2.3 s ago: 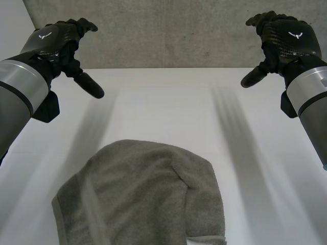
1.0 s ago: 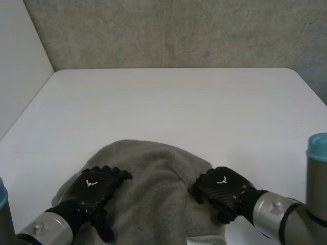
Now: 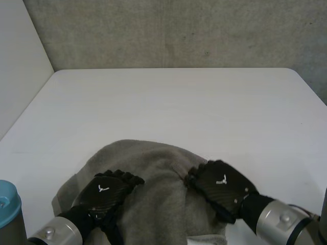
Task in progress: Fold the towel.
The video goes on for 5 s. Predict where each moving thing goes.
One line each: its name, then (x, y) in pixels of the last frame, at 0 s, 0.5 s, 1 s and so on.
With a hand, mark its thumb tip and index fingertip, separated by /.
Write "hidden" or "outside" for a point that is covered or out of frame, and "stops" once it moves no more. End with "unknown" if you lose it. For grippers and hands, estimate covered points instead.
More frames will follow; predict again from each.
gray towel: (142, 198) (139, 190) (155, 181) (155, 181) (153, 179) (153, 169) (204, 18) (197, 102) (197, 138) (204, 139) (189, 139)
left hand: (119, 244)/(143, 182) (122, 236)/(146, 174) (146, 205)/(158, 145) (186, 188)/(190, 138) (183, 177)/(180, 143) (157, 150)/(158, 131) outside (128, 159)/(144, 111) (147, 165)/(164, 119) (155, 144)/(165, 119) (134, 111)/(140, 98)
right hand: (219, 218)/(187, 184) (206, 198)/(192, 176) (211, 155)/(207, 134) (211, 164)/(207, 141) (213, 162)/(209, 141) (217, 148)/(208, 129) outside (204, 159)/(185, 142) (211, 143)/(194, 125) (227, 135)/(211, 116) (238, 115)/(212, 80)

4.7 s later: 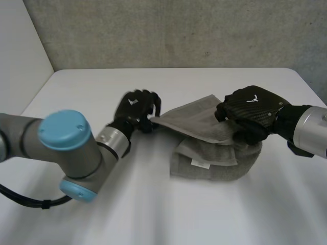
gray towel: (207, 139) (178, 139) (158, 138) (148, 140) (146, 145) (153, 135) (155, 153) (155, 153) (156, 153) (173, 148) (190, 143)
left hand: (152, 127)/(157, 115) (122, 100)/(129, 86) (88, 101)/(93, 87) (82, 106)/(90, 91) (78, 108)/(85, 93) (70, 112)/(77, 99) (78, 126)/(84, 113) (79, 128)/(85, 115) (81, 132)/(87, 119) (99, 144)/(105, 132) (117, 157)/(123, 145)
right hand: (236, 137)/(218, 118) (239, 101)/(207, 54) (231, 173)/(221, 128) (191, 173)/(188, 134) (175, 192)/(170, 164) (212, 146)/(204, 128) (217, 166)/(198, 143) (199, 189)/(184, 152) (209, 164)/(198, 148) (242, 143)/(234, 127) (275, 121)/(269, 106)

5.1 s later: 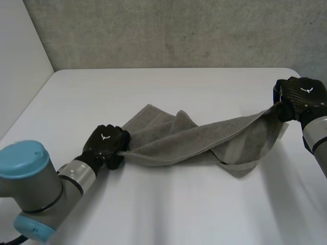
gray towel: (193, 142) (182, 136) (169, 97) (159, 78) (158, 93) (162, 111) (165, 120) (167, 123) (171, 137) (174, 143) (174, 137)
left hand: (121, 159)/(127, 148) (103, 120)/(109, 109) (91, 60)/(97, 49) (88, 55)/(92, 43) (90, 93)/(94, 81) (89, 130)/(96, 116) (82, 150)/(88, 138) (65, 144)/(68, 135) (61, 136)/(67, 125) (80, 132)/(89, 112) (94, 129)/(105, 95)
right hand: (281, 116)/(276, 102) (280, 96)/(270, 86) outside (242, 59)/(230, 46) (253, 78)/(242, 67) (270, 110)/(263, 101) (285, 128)/(279, 120) (299, 126)/(292, 118) (301, 126)/(292, 119) (277, 126)/(267, 112) (262, 119)/(250, 87)

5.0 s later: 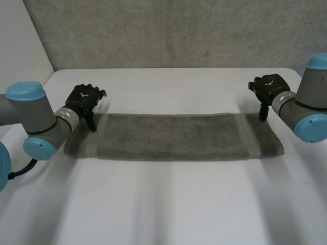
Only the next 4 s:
gray towel: (174, 137) (174, 137) (174, 137) (215, 143) (199, 143) (184, 143) (176, 143) (172, 143) (159, 142)
left hand: (94, 129)/(105, 95) (84, 125)/(93, 72) (88, 141)/(95, 87) (88, 144)/(94, 90) (89, 146)/(95, 92) (90, 147)/(97, 94) (92, 150)/(100, 96) (99, 133)/(102, 77) (104, 107)/(100, 46)
right hand: (262, 119)/(250, 87) (270, 133)/(253, 90) (271, 155)/(260, 140) (317, 117)/(311, 109) (271, 129)/(258, 112) (226, 141)/(205, 115) (223, 160)/(204, 133) (198, 160)/(183, 137) (141, 161)/(123, 139)

